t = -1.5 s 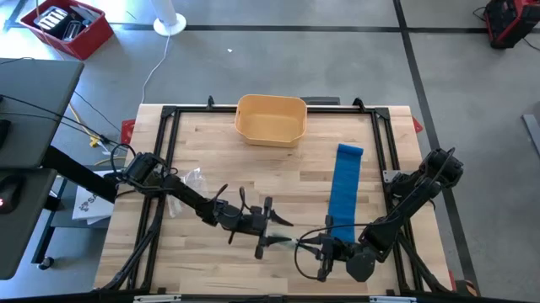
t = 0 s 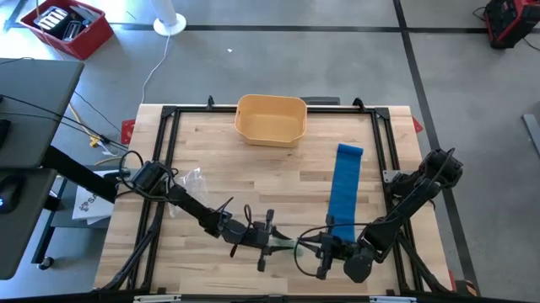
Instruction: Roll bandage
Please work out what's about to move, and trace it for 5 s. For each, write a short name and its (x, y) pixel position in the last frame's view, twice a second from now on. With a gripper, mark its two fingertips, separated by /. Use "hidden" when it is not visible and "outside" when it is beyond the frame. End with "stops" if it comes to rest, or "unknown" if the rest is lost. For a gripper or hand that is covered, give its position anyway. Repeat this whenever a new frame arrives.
robot's left gripper: (294, 244)/(293, 249) (292, 242)/(292, 242) (291, 241)/(291, 241) (290, 243)/(290, 243) (290, 243)/(290, 243) (291, 241)/(291, 241) (291, 240)/(291, 240) stops
robot's right gripper: (297, 240)/(298, 240) (297, 242)/(298, 238) (294, 248)/(295, 241) (295, 241)/(295, 240) (290, 237)/(290, 236) (287, 244)/(287, 235) (290, 241)/(290, 240) (287, 239)/(287, 234) (294, 239)/(294, 235) (287, 235)/(287, 235) (296, 238)/(296, 231)

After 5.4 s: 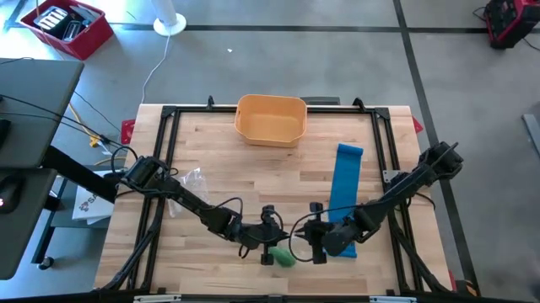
robot's left gripper: (291, 236)/(291, 236) (291, 236)/(291, 236) (291, 237)/(291, 237) (291, 237)/(291, 237) (294, 238)/(293, 243) (296, 235)/(296, 242) (294, 239)/(294, 239) (292, 237)/(292, 237) (291, 237)/(291, 237) (291, 237)/(291, 239) (298, 232)/(296, 246)
robot's right gripper: (295, 234)/(295, 233) (289, 235)/(289, 234) (298, 236)/(298, 226) (293, 240)/(293, 237) (298, 239)/(298, 239) (298, 240)/(298, 240) (300, 243)/(300, 243) (300, 241)/(300, 236) stops

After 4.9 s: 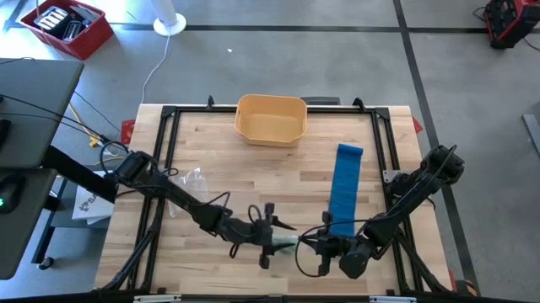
robot's left gripper: (296, 230)/(295, 243) (297, 240)/(295, 249) (296, 235)/(295, 244) (297, 236)/(297, 241) (293, 238)/(293, 240) (283, 241)/(283, 244) (296, 234)/(296, 242) (294, 238)/(294, 239) (283, 240)/(283, 241) (251, 227)/(251, 231) (263, 220)/(262, 233)
robot's right gripper: (299, 238)/(299, 238) (300, 242)/(300, 242) (300, 242)/(300, 242) (298, 239)/(298, 239) (298, 238)/(298, 238) (300, 237)/(300, 237) (299, 236)/(299, 236) (299, 236)/(299, 236) (299, 237)/(299, 237) (299, 237)/(299, 237) (294, 224)/(294, 224)

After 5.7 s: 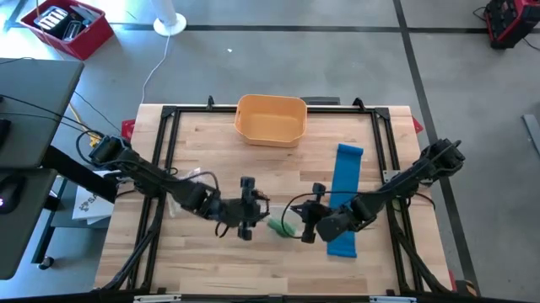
clear plastic bag with green bandage roll: (282, 221) (278, 216) (275, 219) (264, 180) (262, 111) (255, 113) (251, 114) stops
blue bandage: (344, 200) (344, 200) (344, 200) (344, 200) (344, 200) (344, 200) (344, 200) (344, 200) (344, 200) (340, 256) (338, 280)
robot's left gripper: (270, 200)/(270, 212) (273, 203)/(274, 215) (271, 209)/(271, 214) (254, 178)/(254, 178) (251, 113)/(251, 113) (240, 111)/(243, 111) (243, 110)/(250, 113) (262, 192)/(264, 200) (272, 221)/(273, 229) (275, 218)/(276, 226) (277, 218)/(277, 226)
robot's right gripper: (291, 208)/(291, 208) (288, 212)/(288, 212) (288, 217)/(288, 217) (297, 222)/(298, 215) (298, 225)/(299, 217) (298, 228)/(300, 220) (304, 232)/(305, 224) (331, 222)/(334, 216) (335, 261)/(336, 254) outside/(331, 301) (339, 251)/(340, 246)

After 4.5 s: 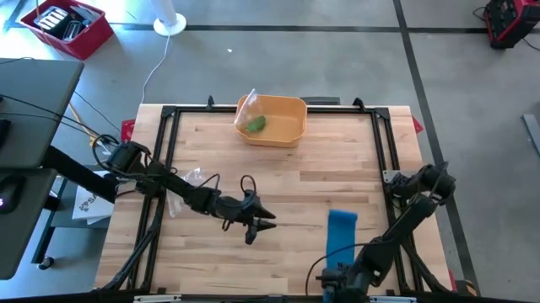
blue bandage: (340, 256) (338, 280) (337, 283) (337, 284) (338, 283) (332, 276) (316, 248) (308, 236) (305, 241) stops
robot's left gripper: (275, 218)/(276, 226) (277, 218)/(277, 226) (277, 217)/(277, 225) (277, 216)/(278, 224) (277, 216)/(278, 224) (275, 227)/(273, 236) (280, 234)/(279, 245) (280, 241)/(278, 253) (284, 232)/(282, 243) stops
robot's right gripper: outside/(331, 301) (339, 251)/(340, 246) (332, 275)/(332, 269) (334, 282)/(335, 269) (336, 276)/(336, 264) (328, 267)/(328, 260) (316, 237)/(317, 230) (309, 242)/(308, 234) (306, 238)/(306, 230) stops

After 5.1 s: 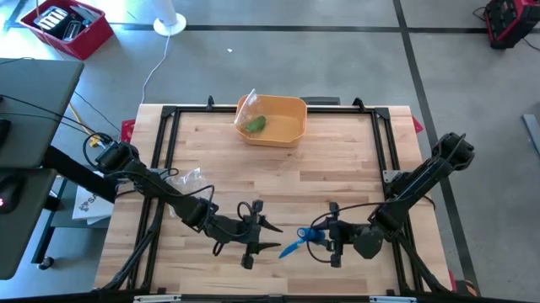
blue bandage: (304, 240) (304, 241) (305, 242) (305, 243) (304, 243) (305, 236) (299, 221) (286, 209) (280, 204) (281, 205) (283, 213)
robot's left gripper: (283, 232)/(281, 244) (290, 241)/(287, 251) (301, 238)/(299, 247) (302, 238)/(300, 246) (306, 236)/(303, 243) (302, 234)/(302, 234) (287, 217)/(287, 217) (270, 208)/(270, 208) (265, 196)/(265, 196) (264, 192)/(266, 195) (259, 194)/(262, 201)
robot's right gripper: (306, 238)/(306, 230) (306, 241)/(306, 233) (306, 241)/(306, 233) (306, 241)/(306, 233) (306, 242)/(306, 235) (306, 242)/(306, 234) (317, 230)/(317, 222) (319, 229)/(321, 224) (288, 241)/(288, 234) (283, 222)/(283, 215) (289, 222)/(289, 222)

